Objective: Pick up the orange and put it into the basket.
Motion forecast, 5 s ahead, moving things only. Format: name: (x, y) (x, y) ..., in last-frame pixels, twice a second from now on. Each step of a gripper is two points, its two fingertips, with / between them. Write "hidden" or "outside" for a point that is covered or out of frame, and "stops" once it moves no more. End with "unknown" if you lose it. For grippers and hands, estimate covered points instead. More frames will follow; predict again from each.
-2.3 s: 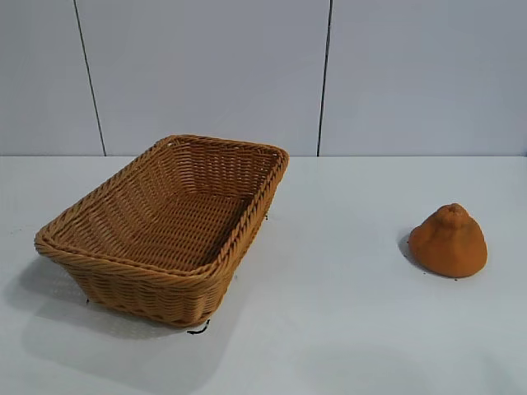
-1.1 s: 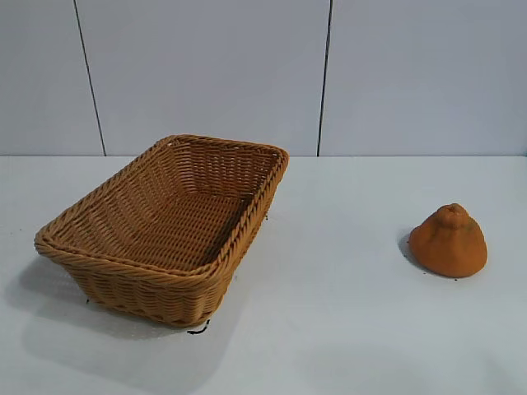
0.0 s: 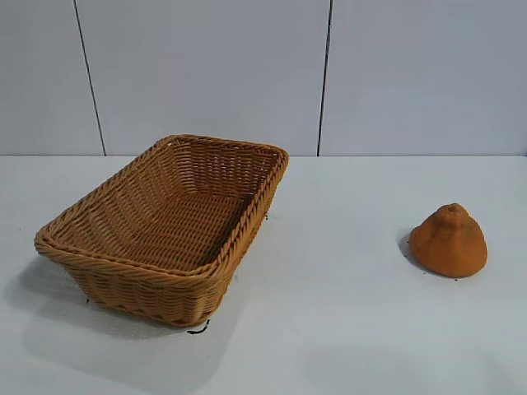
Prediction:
brown wicker basket: (165, 228) (165, 228) (165, 228) (165, 228) (165, 228) (165, 228) (165, 228) (170, 227) (184, 225) (180, 201) (192, 173)
left gripper: outside outside (54, 106)/(0, 156) (63, 124)/(0, 182) (98, 157)/(10, 228) (128, 197)/(37, 275) (145, 242)/(73, 319) (151, 273)/(101, 338) (137, 277)/(119, 315) (107, 243)/(100, 266) (89, 194)/(74, 203)

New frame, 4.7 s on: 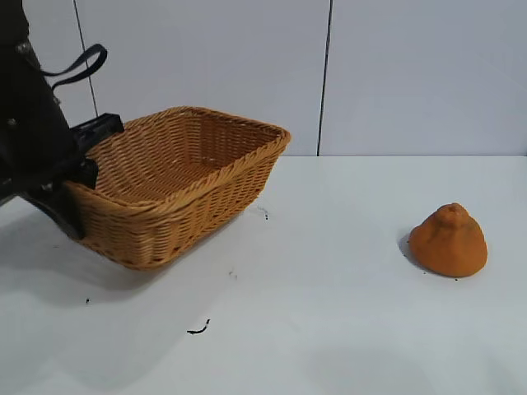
brown wicker basket: (173, 184) (206, 167) (213, 201) (219, 234) (221, 241) stops
left gripper: (88, 217)/(81, 238) (90, 179)/(70, 179) (103, 211)/(84, 209) (117, 243)/(98, 238) (156, 234)/(70, 247) (136, 151)/(51, 160) (87, 128)/(2, 126) outside outside outside outside

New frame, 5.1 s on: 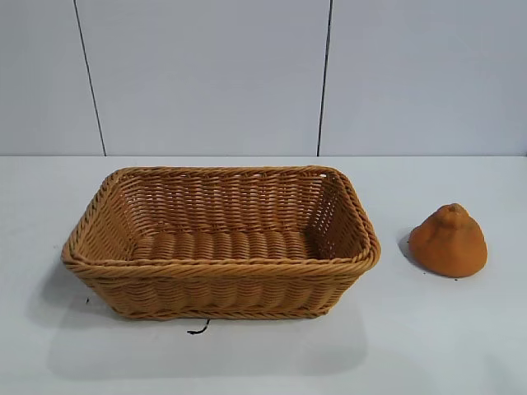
knobby orange: (448, 242) (448, 242) (448, 242) (448, 242) (448, 242) (448, 242) (448, 242) (451, 239) (462, 207) (450, 111) (331, 104)
right gripper: outside outside outside outside (511, 86)/(525, 95) (453, 169)/(523, 179) (427, 216)/(503, 228) (430, 245)/(490, 253) (459, 215)/(481, 205) (445, 119)/(468, 106) (326, 114)/(349, 99)

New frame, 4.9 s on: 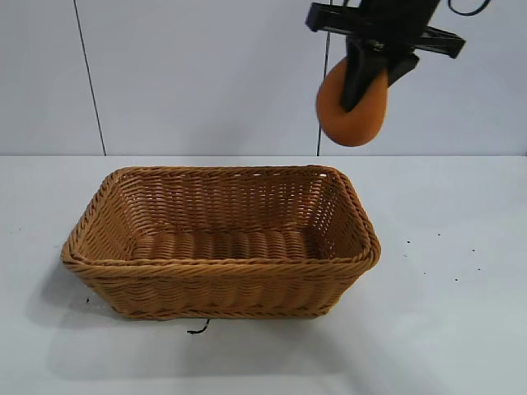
knobby orange: (352, 101) (242, 138) (217, 225) (225, 240) stops
right gripper: (347, 110)/(371, 95) (239, 150)/(259, 134) (210, 236)/(239, 220) (203, 236)/(271, 225) (272, 187)/(344, 179) (341, 137)/(418, 133) (402, 126)/(471, 123) (459, 136)/(512, 134) outside outside outside

